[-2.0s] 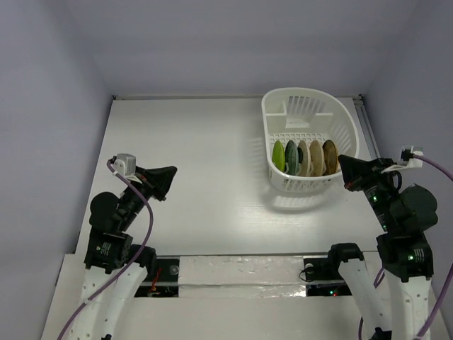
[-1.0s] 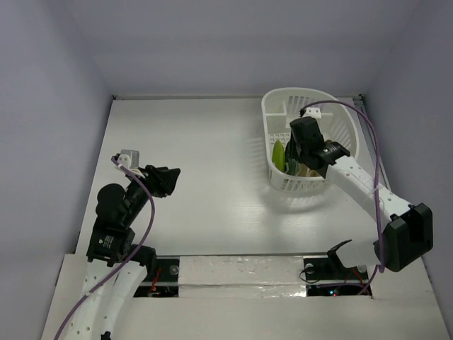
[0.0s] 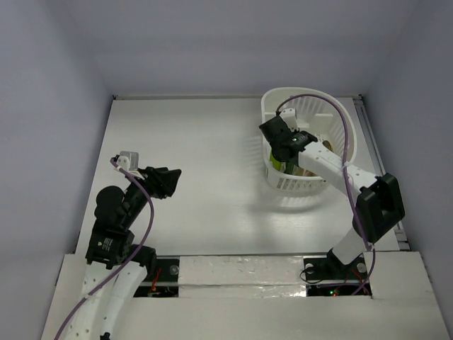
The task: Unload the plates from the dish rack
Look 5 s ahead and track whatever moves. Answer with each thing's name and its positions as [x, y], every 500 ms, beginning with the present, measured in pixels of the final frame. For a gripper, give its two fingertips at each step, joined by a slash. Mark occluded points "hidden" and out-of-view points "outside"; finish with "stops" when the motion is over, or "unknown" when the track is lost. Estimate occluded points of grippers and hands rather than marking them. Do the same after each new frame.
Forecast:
blue patterned plate: [292, 157] [291, 157] hidden [205, 164] [200, 170] stops
lime green plate: [276, 156] [276, 156] [276, 156] [276, 156] [276, 156] [276, 156] [276, 156] hidden hidden [281, 155] [288, 139]
right gripper: [285, 153]/[296, 152] [289, 150]/[292, 149] [279, 144]/[282, 143] [213, 164]/[214, 160] [213, 169]/[214, 164] [222, 161]/[223, 152] [253, 156]/[260, 151] [272, 155]/[282, 154] [275, 156]/[281, 155] [279, 152]/[283, 151] [287, 137]/[291, 137]

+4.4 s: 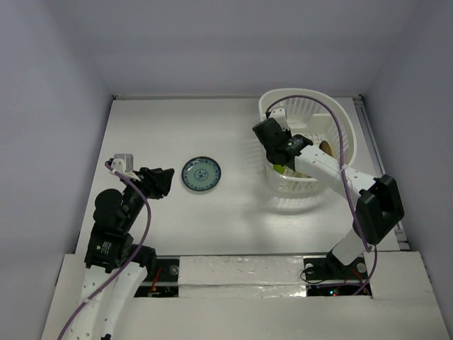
lime green plate: [280, 158] [287, 142] [240, 144] [203, 154] [198, 165] [201, 171] stops
right gripper: [277, 155]/[281, 154] [286, 140]/[289, 140] [248, 142]/[250, 139] [216, 151]/[217, 147] [210, 163]/[212, 159] [212, 171]/[214, 163] [215, 173]/[217, 159] [273, 155]/[280, 151] [294, 155]/[303, 154] [296, 157]/[303, 155] [298, 156]/[302, 155]

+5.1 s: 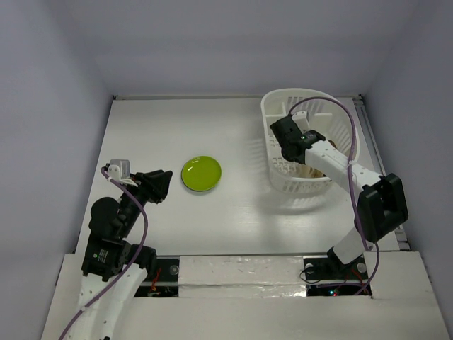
cream plate with black patch: [303, 159] [302, 157] hidden [223, 140] [199, 166] [202, 171] stops
right gripper: [299, 156]/[302, 155] [296, 152]/[299, 151] [300, 140]/[304, 140] [236, 142]/[237, 137] [212, 166]/[213, 162] [209, 171]/[214, 161] [237, 164]/[239, 152] [309, 152]/[319, 151] [312, 154]/[320, 153] [314, 152]/[320, 151] [316, 147]/[320, 146]

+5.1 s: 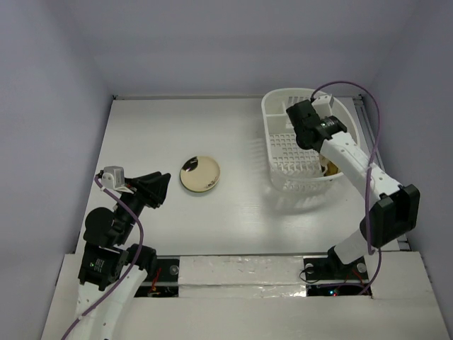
cream plate with small floral motifs: [323, 149] [247, 128] [195, 164] [197, 170] stops
right gripper: [317, 143]/[321, 142] [262, 135]/[263, 130] [208, 165]/[210, 162] [210, 173]/[212, 167] [217, 175]/[221, 164] [252, 166]/[255, 156] [299, 159]/[307, 154] [321, 153]/[331, 151] [322, 151]/[331, 149] [325, 150]/[329, 149] [328, 143]/[331, 142]

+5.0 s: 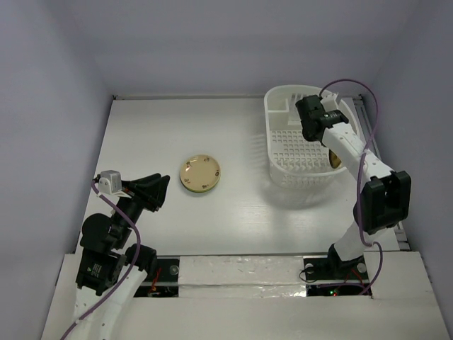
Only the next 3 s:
yellow plate with brown rim: [334, 150] hidden [210, 151] [197, 165] [202, 171] stops
left gripper: [160, 174]/[170, 176] [160, 174]/[170, 176] [158, 172]/[170, 174] [156, 171]/[173, 173] [154, 171]/[174, 173] [154, 171]/[174, 173] [143, 167]/[168, 169]
right gripper: [328, 142]/[331, 142] [328, 127]/[331, 126] [243, 147]/[245, 143] [214, 166]/[216, 161] [216, 170]/[219, 164] [209, 178]/[214, 156] [294, 169]/[298, 145]

